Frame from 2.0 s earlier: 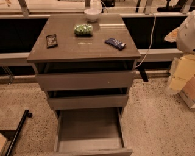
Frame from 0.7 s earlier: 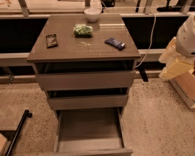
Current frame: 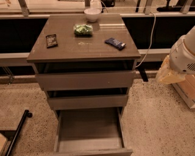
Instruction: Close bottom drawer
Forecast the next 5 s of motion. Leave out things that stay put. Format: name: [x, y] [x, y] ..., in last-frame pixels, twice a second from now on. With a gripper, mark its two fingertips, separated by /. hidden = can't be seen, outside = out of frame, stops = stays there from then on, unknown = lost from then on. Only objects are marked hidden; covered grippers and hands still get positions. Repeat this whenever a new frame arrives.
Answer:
robot gripper with yellow fingers: [158, 81]/[157, 77] [156, 83]/[155, 79] [147, 91]/[147, 87] [137, 100]/[136, 96] [131, 104]/[130, 101] [125, 109]/[125, 105] [120, 115]/[119, 112] [119, 118]/[118, 115] [119, 121]/[118, 118] [118, 125]/[117, 122] [117, 128]/[116, 125]

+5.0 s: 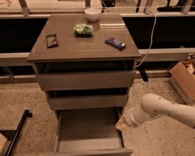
robot gripper with yellow fingers: [117, 128]/[116, 125] [117, 131]/[116, 128] [117, 133]/[117, 131] [117, 136]/[116, 133] [115, 139]/[115, 136] [116, 144]/[116, 142] [119, 151]/[118, 148] [119, 154]/[118, 152] [117, 155]/[116, 155] stops

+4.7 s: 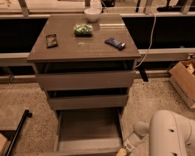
gray bottom drawer: [90, 132] [90, 132] [90, 132] [90, 131] [90, 128] [89, 127] [89, 126] [89, 125] [89, 123] [89, 122] [89, 121]
robot gripper with yellow fingers: [117, 155]/[116, 155] [117, 155]/[116, 155] [117, 155]/[116, 155] [117, 155]/[116, 155] [115, 155]/[116, 154] [114, 152]/[114, 150] [113, 148]/[112, 146] [112, 143]/[111, 141] [112, 141]/[111, 139] [111, 141]/[110, 139] [111, 138]/[110, 136]

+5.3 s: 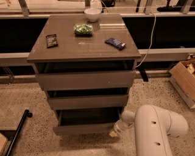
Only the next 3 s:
gray bottom drawer: [89, 120] [89, 116] [89, 116] [89, 116] [89, 116] [89, 115] [89, 114]
robot gripper with yellow fingers: [110, 136]/[110, 134] [111, 128]/[110, 126] [111, 128]/[110, 126] [110, 127]/[109, 124] [110, 127]/[109, 125] [109, 130]/[108, 127] [107, 136]/[108, 132]

